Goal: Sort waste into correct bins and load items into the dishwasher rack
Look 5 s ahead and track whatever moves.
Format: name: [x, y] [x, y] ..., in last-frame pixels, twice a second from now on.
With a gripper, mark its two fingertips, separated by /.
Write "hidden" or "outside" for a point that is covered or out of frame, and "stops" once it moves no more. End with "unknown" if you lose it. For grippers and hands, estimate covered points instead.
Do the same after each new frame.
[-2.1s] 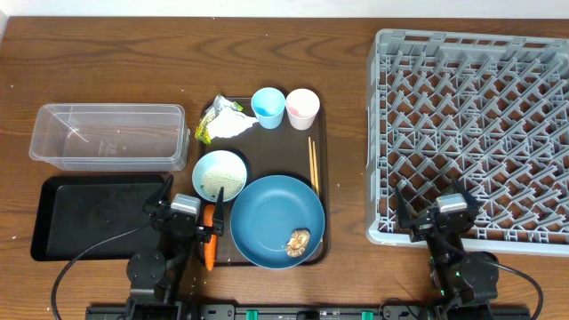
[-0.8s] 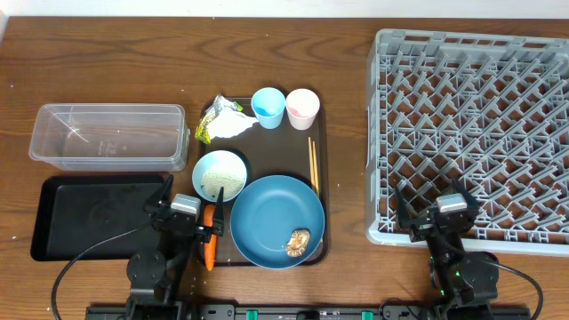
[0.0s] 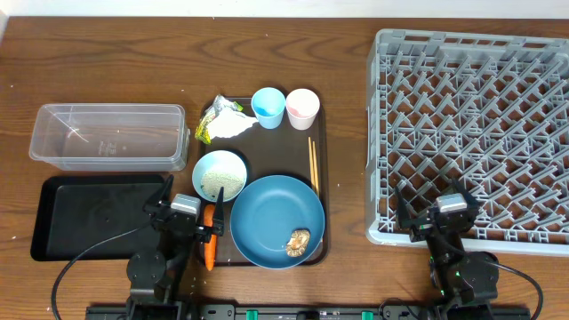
light blue cup: [268, 108] [268, 108] [268, 108] [268, 108] [268, 108] [268, 108] [268, 108] [268, 108] [267, 108] [276, 111] [287, 115]
left gripper: [171, 176]/[221, 188] [171, 176]/[221, 188] [171, 176]/[221, 188] [171, 176]/[221, 188] [169, 171]/[219, 180] [222, 147]/[222, 182] [242, 115]/[242, 143] [258, 89]/[258, 112] [256, 102]/[256, 113] [263, 106]/[262, 114] [273, 107]/[270, 114]
right gripper: [397, 188]/[455, 180] [397, 188]/[455, 180] [397, 188]/[455, 180] [397, 188]/[455, 180] [394, 185]/[453, 170] [400, 173]/[391, 136] [389, 153]/[376, 122] [389, 149]/[380, 123] [388, 151]/[380, 126] [376, 145]/[368, 125] [361, 137]/[353, 123]

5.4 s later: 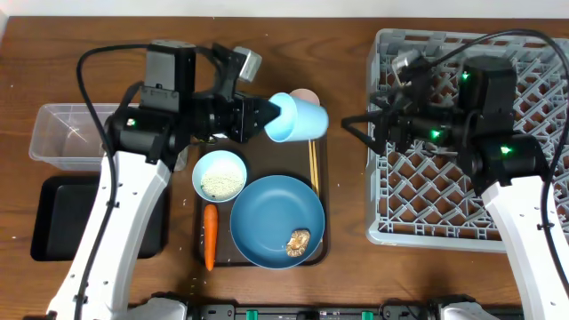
light blue cup: [296, 118] [315, 130] [312, 132] [428, 141] [553, 151] hidden [549, 160] [547, 157] [546, 156] hidden [549, 158]
left gripper: [280, 108]/[276, 115] [297, 113]/[296, 120] [294, 111]/[292, 129] [289, 110]/[286, 127] [284, 115]/[282, 120] [284, 121]/[282, 125] stops
right gripper: [349, 131]/[341, 121] [338, 156]/[334, 108] [325, 157]/[327, 114] [426, 164]/[431, 129] [535, 171]/[541, 146] [562, 169]/[560, 142] [547, 171]/[541, 150] [558, 167]/[553, 144] [553, 162]/[547, 139] [522, 153]/[513, 136] [526, 156]/[519, 138]

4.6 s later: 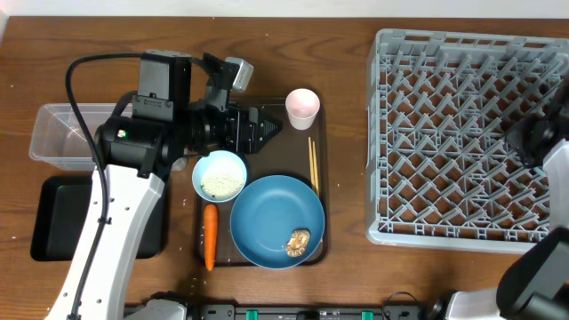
pink cup: [302, 108] [302, 108] [302, 108] [302, 108] [302, 108] [302, 108] [299, 111] [298, 116] [308, 120] [313, 124] [305, 127]
left gripper: [284, 124]/[282, 128] [284, 124]/[282, 128] [284, 124]/[282, 128] [284, 124]/[282, 128] [281, 116]/[279, 121] [286, 104]/[283, 115] [295, 104]/[290, 119] [291, 110]/[288, 118] [294, 110]/[292, 118] [294, 112]/[293, 119] [288, 114]/[287, 122]
right gripper: [516, 151]/[507, 135] [529, 157]/[522, 139] [533, 153]/[527, 135] [520, 155]/[512, 138] [521, 150]/[514, 134] [509, 143]/[502, 125] [472, 147]/[462, 126] [451, 147]/[443, 126] [411, 139]/[410, 117] [369, 136]/[374, 110] [327, 150]/[332, 111]

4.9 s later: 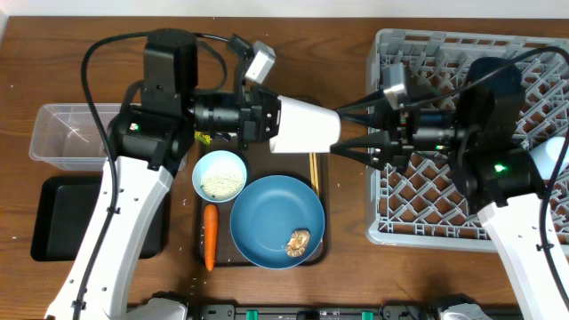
pink cup: [304, 126] [310, 128] [317, 126] [448, 105] [527, 142] [513, 156] [501, 167] [498, 169] [495, 170] [494, 170] hidden
left gripper: [286, 114]/[285, 122] [293, 115]/[292, 124] [300, 101]/[296, 133] [309, 100]/[317, 123] [309, 100]/[317, 123] [309, 100]/[317, 123] [301, 104]/[307, 127] [262, 123]/[259, 152] [244, 110]/[238, 137] [233, 110]/[223, 135] [225, 109]/[216, 132]
right gripper: [331, 148]/[334, 112] [313, 156]/[324, 108] [321, 154]/[334, 113] [440, 124]/[453, 116] [511, 157]/[529, 136] [511, 169]/[508, 144] [503, 172]/[484, 145] [466, 146]/[452, 116] [421, 141]/[406, 116] [385, 146]/[372, 129] [378, 147]/[368, 132]

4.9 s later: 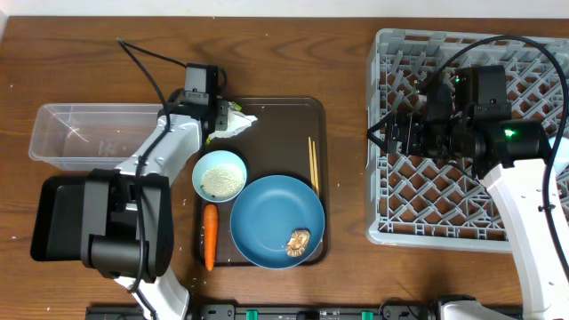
yellow foil wrapper: [215, 117] [220, 120] [228, 119] [171, 120] [155, 138] [148, 139] [147, 139] [147, 139] hidden [143, 141] [143, 141]
crumpled white napkin: [230, 124] [233, 124] [244, 134] [259, 151] [259, 151] [259, 151] [259, 151] [257, 138] [154, 136] [163, 144] hidden
left gripper: [224, 108]/[215, 132] [227, 113]/[220, 132] [231, 117]/[227, 128] [178, 123]/[174, 132] [169, 123]/[163, 145] [250, 132]/[241, 158] [265, 146]/[259, 162] [264, 139]/[260, 148] [166, 128]/[164, 137] [171, 123]/[172, 143] [246, 142]/[243, 167]

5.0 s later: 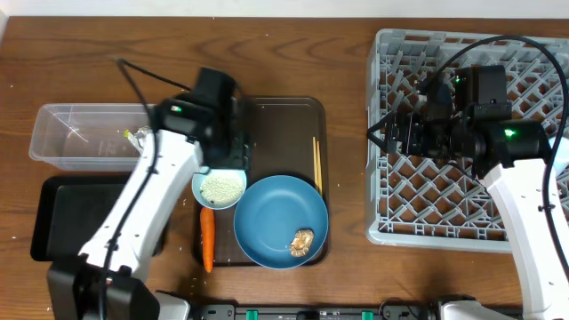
light blue bowl: [220, 183] [220, 183] [220, 183] [220, 183] [221, 181] hidden [145, 193] [108, 204] [113, 208] stops
white rice: [221, 188] [221, 188] hidden hidden hidden hidden [144, 200] [114, 220] [133, 238] stops
left gripper: [246, 142]/[243, 167] [271, 174]/[262, 193] [257, 182]/[245, 189] [252, 181]/[244, 185] [251, 179]/[244, 181] [230, 170]/[223, 174] [163, 175]/[159, 182] [114, 188]/[108, 193] [114, 200]/[108, 204] stops

